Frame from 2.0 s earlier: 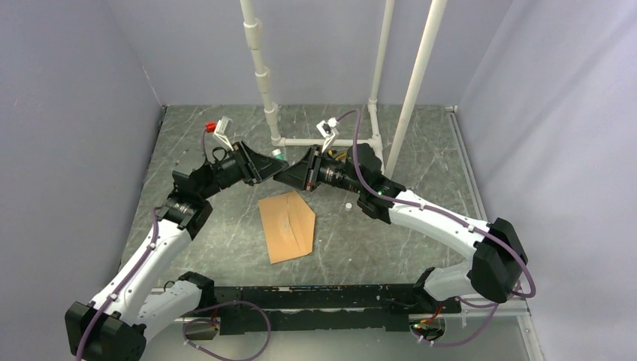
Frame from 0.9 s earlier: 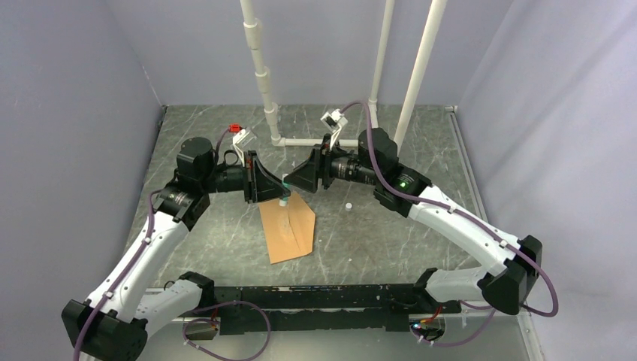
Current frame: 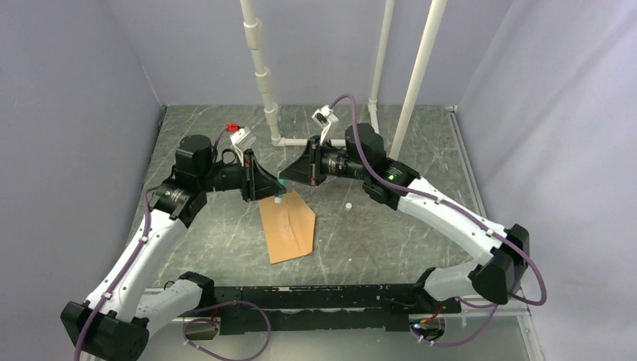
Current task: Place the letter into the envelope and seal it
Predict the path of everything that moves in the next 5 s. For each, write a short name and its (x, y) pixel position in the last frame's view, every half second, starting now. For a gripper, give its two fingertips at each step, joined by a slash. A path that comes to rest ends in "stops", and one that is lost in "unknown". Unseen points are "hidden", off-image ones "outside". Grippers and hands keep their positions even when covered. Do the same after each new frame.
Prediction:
green and white glue stick: (281, 187) (277, 168) (285, 184) (285, 188) (285, 188) (280, 164) (285, 177) (288, 186) (286, 167) (285, 163) (293, 186)
robot's left gripper: (284, 186)/(286, 188) (278, 170)/(279, 173) (287, 185)/(287, 188) (287, 191)/(286, 195) (286, 192)/(286, 196) (280, 160)/(282, 163) (289, 175)/(290, 179) (290, 188)/(290, 192) (286, 168)/(287, 171) (288, 164)/(290, 166) (297, 189)/(296, 191)
robot's right gripper: (283, 173)/(283, 173) (280, 163)/(295, 160) (296, 188)/(299, 171) (291, 191)/(290, 180) (287, 189)/(286, 184) (281, 153)/(285, 152) (285, 185)/(294, 168) (289, 187)/(291, 179) (288, 160)/(289, 159) (286, 153)/(303, 151) (303, 185)/(313, 168)

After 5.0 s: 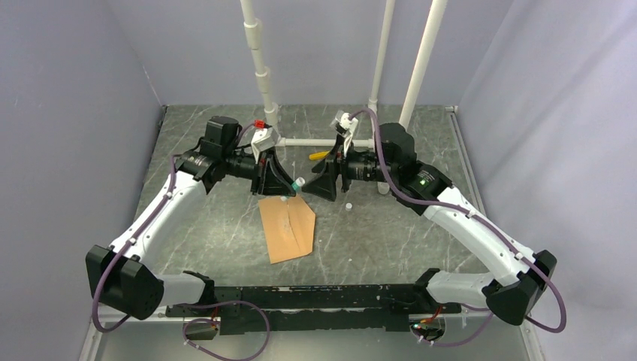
green and white glue stick: (294, 188) (294, 188) (292, 184) (292, 183) (290, 177) (289, 175) (289, 179) (290, 179) (290, 177) (291, 173) (291, 171)
robot's left gripper: (297, 189)/(296, 192) (297, 189)/(296, 192) (297, 185)/(297, 187) (296, 184)/(296, 187) (295, 180)/(295, 183) (291, 176)/(292, 178) (292, 179)/(292, 182) (292, 181)/(292, 183) (290, 178)/(291, 181) (287, 168)/(293, 187) (292, 176)/(293, 181)
robot's right gripper: (303, 187)/(312, 169) (297, 178)/(303, 172) (293, 179)/(299, 175) (293, 179)/(301, 174) (295, 172)/(299, 171) (288, 167)/(303, 172) (288, 172)/(298, 174) (287, 169)/(294, 170) (290, 172)/(291, 172) (296, 165)/(298, 165) (296, 163)/(299, 164)

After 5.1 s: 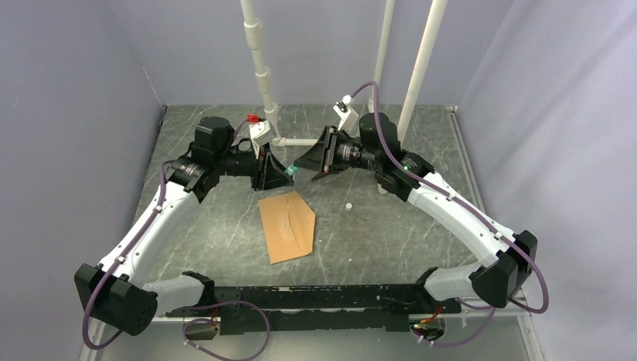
robot's left gripper: (292, 177)/(293, 181) (292, 175)/(294, 179) (292, 180)/(293, 184) (292, 181)/(293, 185) (290, 180)/(291, 184) (287, 177)/(291, 186) (271, 168)/(282, 182) (275, 200)/(276, 200) (271, 208)/(271, 208) stops
robot's right gripper: (295, 163)/(299, 164) (289, 172)/(296, 173) (287, 173)/(294, 174) (286, 171)/(293, 172) (284, 173)/(289, 173) (285, 175)/(289, 175) (303, 174)/(308, 173) (296, 203)/(302, 201) (287, 216)/(292, 213) (283, 217)/(289, 214) (288, 231)/(293, 228)

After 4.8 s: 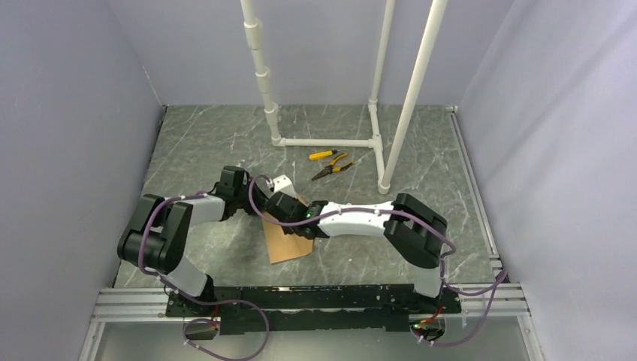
green and white glue stick: hidden hidden hidden (293, 183) (292, 188) (291, 190) (290, 193) (291, 190) (288, 178) (286, 173) (285, 171)
robot's left gripper: (274, 206)/(274, 205) (274, 206)/(274, 205) (271, 205)/(284, 194) (282, 187)/(288, 172) (282, 184)/(283, 170) (281, 189)/(282, 181) (282, 193)/(282, 190) (282, 189)/(282, 188) (278, 175)/(277, 174) (275, 167)/(274, 166) (275, 167)/(274, 167)
robot's right gripper: (285, 223)/(290, 220) (291, 233)/(296, 230) (293, 217)/(298, 214) (292, 189)/(295, 183) (292, 193)/(294, 186) (287, 197)/(289, 189) (285, 199)/(286, 192) (283, 205)/(288, 181) (284, 200)/(286, 172) (277, 181)/(278, 167) (274, 181)/(275, 165)

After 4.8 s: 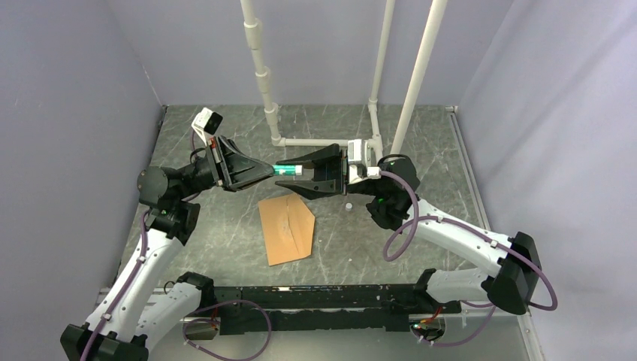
robot's left gripper: (275, 167)/(274, 166) (275, 168)/(273, 167) (274, 169)/(272, 168) (277, 170)/(269, 167) (267, 184)/(274, 178) (265, 212)/(266, 212) (273, 213)/(273, 213) (276, 211)/(276, 211) stops
robot's right gripper: (276, 182)/(276, 164) (271, 180)/(271, 165) (269, 180)/(269, 168) (267, 179)/(267, 169) (277, 159)/(282, 154) (291, 213)/(297, 211) (283, 225)/(288, 222) (283, 221)/(288, 219) (282, 227)/(287, 225) (284, 225)/(289, 222) (286, 221)/(291, 219)

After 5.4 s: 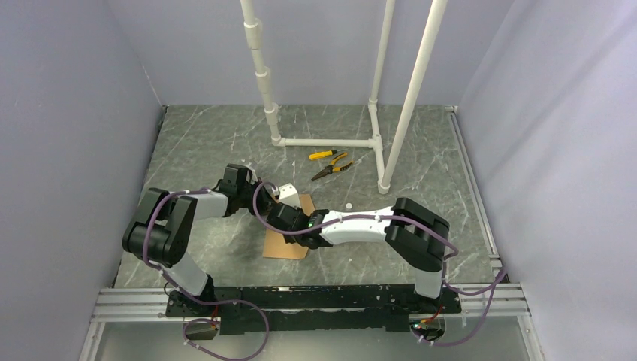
robot's right gripper: (287, 231)/(292, 229) (290, 217)/(296, 215) (288, 217)/(294, 215) (286, 229)/(292, 227) (288, 214)/(293, 212) (283, 230)/(288, 227) (287, 217)/(293, 215) (280, 229)/(286, 227) (285, 221)/(291, 219) (284, 222)/(289, 221) (289, 224)/(294, 222)

